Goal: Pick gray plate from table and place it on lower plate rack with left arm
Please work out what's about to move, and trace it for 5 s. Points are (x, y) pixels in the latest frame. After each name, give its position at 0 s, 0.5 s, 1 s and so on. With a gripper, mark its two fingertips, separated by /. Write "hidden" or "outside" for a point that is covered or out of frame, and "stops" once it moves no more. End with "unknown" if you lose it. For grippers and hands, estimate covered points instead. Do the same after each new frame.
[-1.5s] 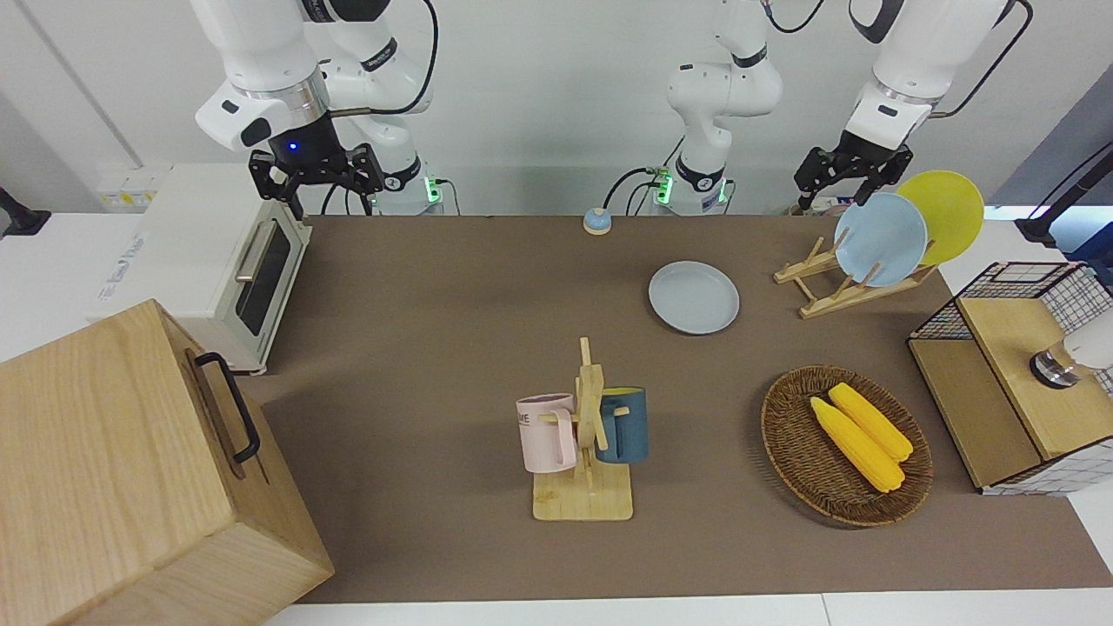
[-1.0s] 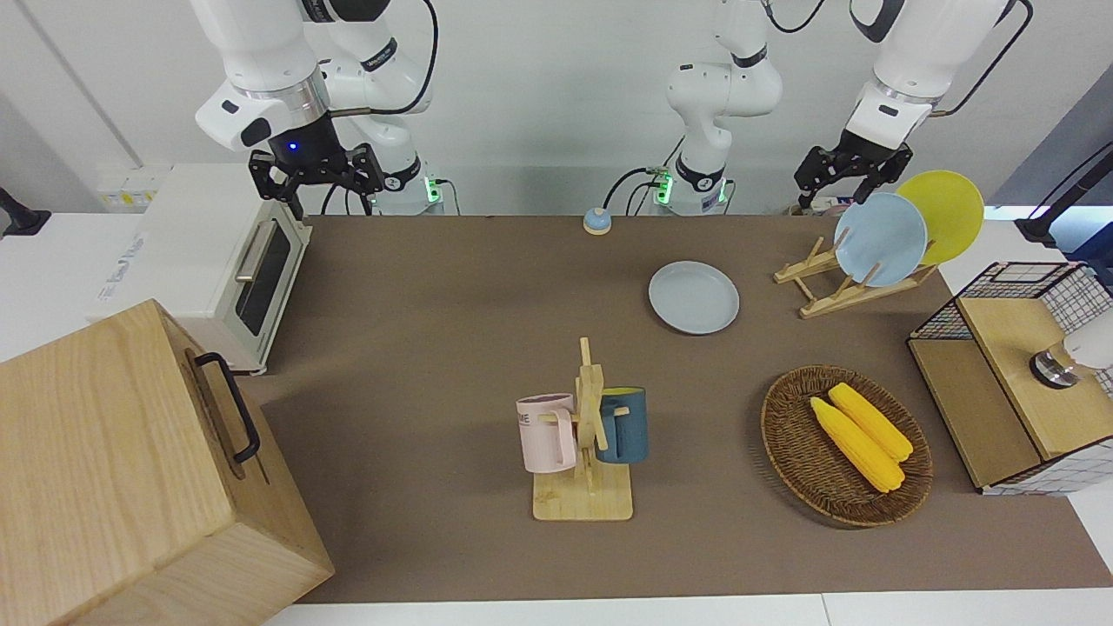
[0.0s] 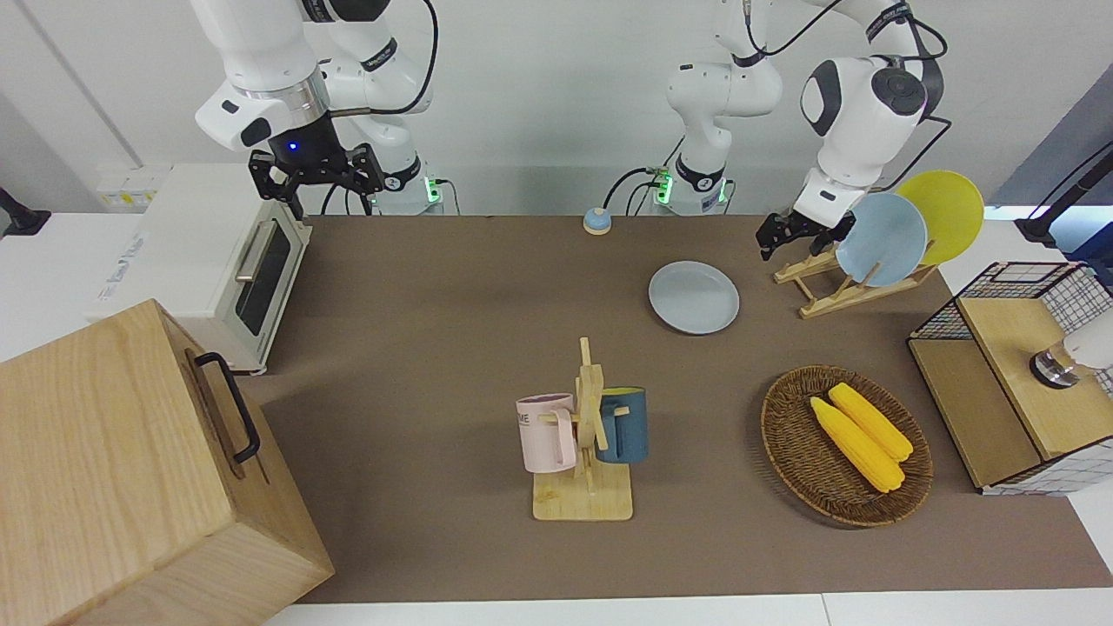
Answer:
gray plate: (694, 297) (694, 297) (694, 297) (694, 297) (694, 298) (694, 299) (699, 299) (709, 294) (750, 273) (805, 252) (836, 244)
robot's left gripper: (766, 258)/(811, 253) (741, 273)/(782, 269) (720, 271)/(757, 266) (704, 282)/(740, 276) (708, 288)/(734, 283) (721, 288)/(725, 287) (738, 286)/(739, 286) (753, 272)/(753, 272) (788, 256)/(788, 255) (836, 224)/(836, 223) (869, 209)/(869, 209)

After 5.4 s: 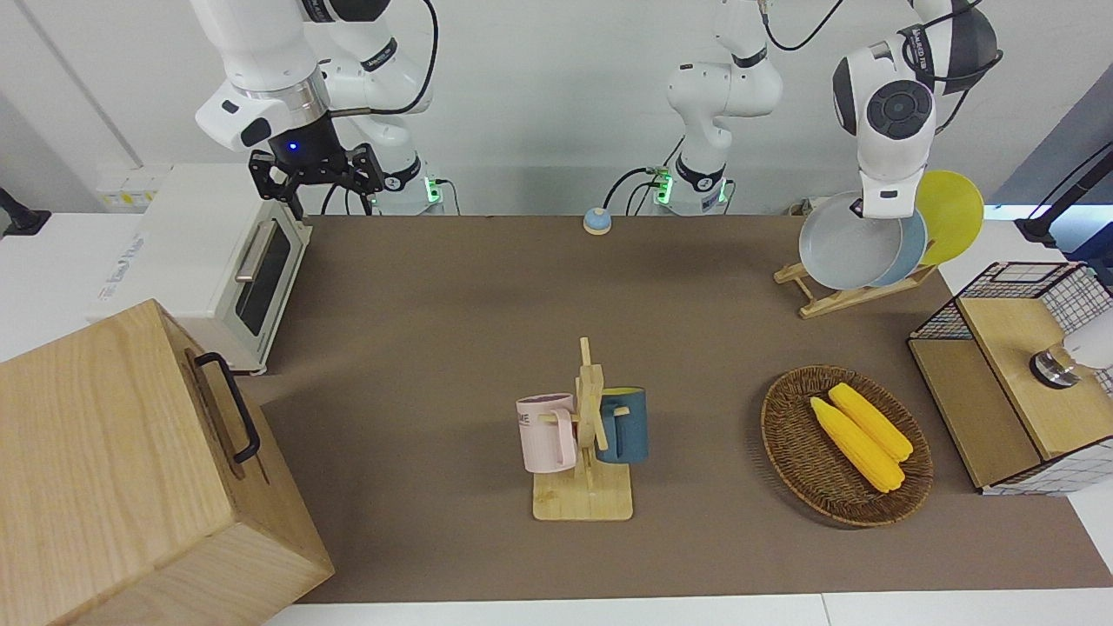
gray plate: (850, 242) (839, 250) (843, 250) (843, 245) (842, 247) (865, 247) (855, 256) (844, 264) (830, 268) stops
robot's left gripper: (882, 205)/(882, 205) (875, 212)/(876, 211) (871, 218)/(871, 218) (876, 210)/(876, 210) (899, 207)/(899, 207) (896, 211)/(896, 211) (881, 223)/(882, 223) (863, 233)/(864, 233) (846, 241)/(864, 226) (825, 251)/(867, 220) (794, 251)/(839, 223)

